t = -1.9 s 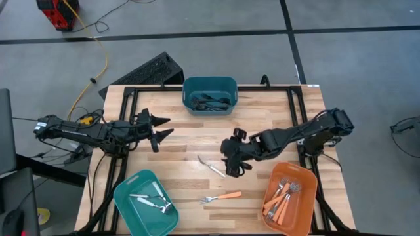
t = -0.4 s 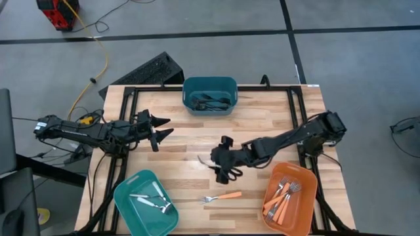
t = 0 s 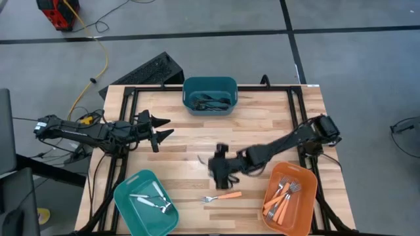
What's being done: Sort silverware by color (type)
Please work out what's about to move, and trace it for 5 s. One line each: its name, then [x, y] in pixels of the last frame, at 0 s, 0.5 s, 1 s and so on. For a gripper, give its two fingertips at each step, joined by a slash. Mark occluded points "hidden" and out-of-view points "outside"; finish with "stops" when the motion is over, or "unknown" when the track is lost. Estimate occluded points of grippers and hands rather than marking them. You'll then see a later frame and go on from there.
orange-handled fork: [221, 197] [221, 197] [221, 197] [221, 197] [221, 195] [222, 192] [230, 190] [243, 187] [256, 184] [280, 190] [301, 199]
robot's right gripper: [208, 173]/[209, 161] [214, 194]/[212, 182] [215, 201]/[212, 189] [216, 205]/[213, 193] [218, 196]/[218, 191] [219, 194]/[218, 191] [216, 188]/[216, 185] [223, 175]/[222, 173] [252, 184]/[251, 181] [274, 192]/[274, 189] [293, 199]/[292, 197]

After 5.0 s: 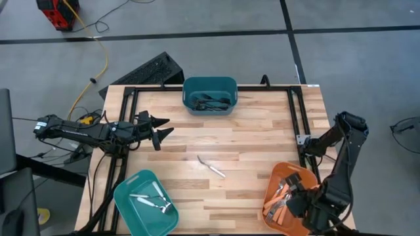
orange-handled fork: [301, 199] [296, 198] [292, 198] [287, 198] [284, 198] [284, 198] [282, 201] stops
robot's right gripper: [293, 199]/[292, 197] [292, 197]/[291, 195] [288, 199]/[287, 197] [284, 200]/[283, 198] [282, 199]/[281, 197] [283, 199]/[281, 196] [282, 200]/[280, 195] [281, 200]/[278, 192] [255, 192]/[255, 185] [231, 172]/[231, 161] [216, 166]/[216, 154]

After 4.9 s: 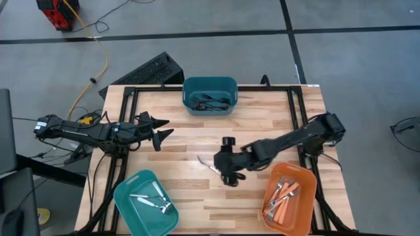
white-handled fork: [211, 167] [211, 167] [211, 167] [211, 167] [211, 167] [206, 169] [192, 174] [179, 179] [172, 187] [159, 199] [151, 208]
robot's right gripper: [217, 167]/[217, 154] [213, 166]/[215, 156] [207, 166]/[210, 156] [209, 169]/[213, 160] [212, 168]/[214, 163] [211, 165]/[212, 164] [194, 165]/[195, 163] [178, 178]/[178, 176] [173, 190]/[173, 187] [159, 198]/[158, 195] [149, 210]/[148, 208]

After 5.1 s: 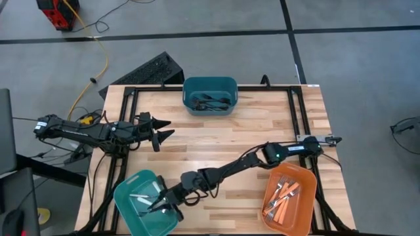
white-handled fork: [150, 210] [146, 203] [146, 199] [146, 197] [147, 195] [149, 194] [151, 194] stops
robot's left gripper: [171, 123]/[174, 130] [171, 123]/[174, 130] [171, 122]/[174, 130] [171, 122]/[174, 130] [171, 122]/[174, 129] [171, 122]/[174, 129] [171, 122]/[174, 129] [171, 123]/[174, 131] [156, 114]/[157, 122] [143, 112]/[143, 119] [142, 110]/[143, 118]
robot's right gripper: [149, 210]/[148, 208] [147, 203]/[146, 201] [147, 204]/[147, 202] [148, 200]/[147, 198] [148, 196]/[148, 194] [148, 193]/[148, 190] [149, 194]/[148, 190] [148, 190]/[146, 185] [165, 160]/[162, 155] [218, 121]/[215, 115] [286, 110]/[284, 103]

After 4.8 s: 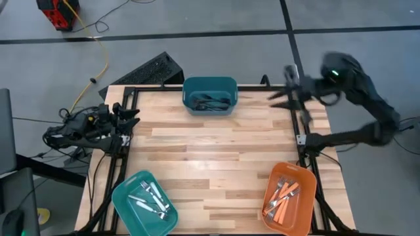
robot's left gripper: [141, 112]/[141, 119] [151, 116]/[151, 124] [159, 127]/[158, 135] [160, 136]/[158, 145] [159, 146]/[157, 155] [160, 152]/[156, 162] [159, 157]/[155, 167] [157, 164]/[151, 175] [163, 150]/[160, 161] [164, 134]/[164, 145] [164, 134]/[164, 144]
robot's right gripper: [265, 107]/[263, 100] [301, 113]/[300, 107] [278, 124]/[277, 119] [269, 138]/[267, 133] [264, 144]/[263, 139] stops

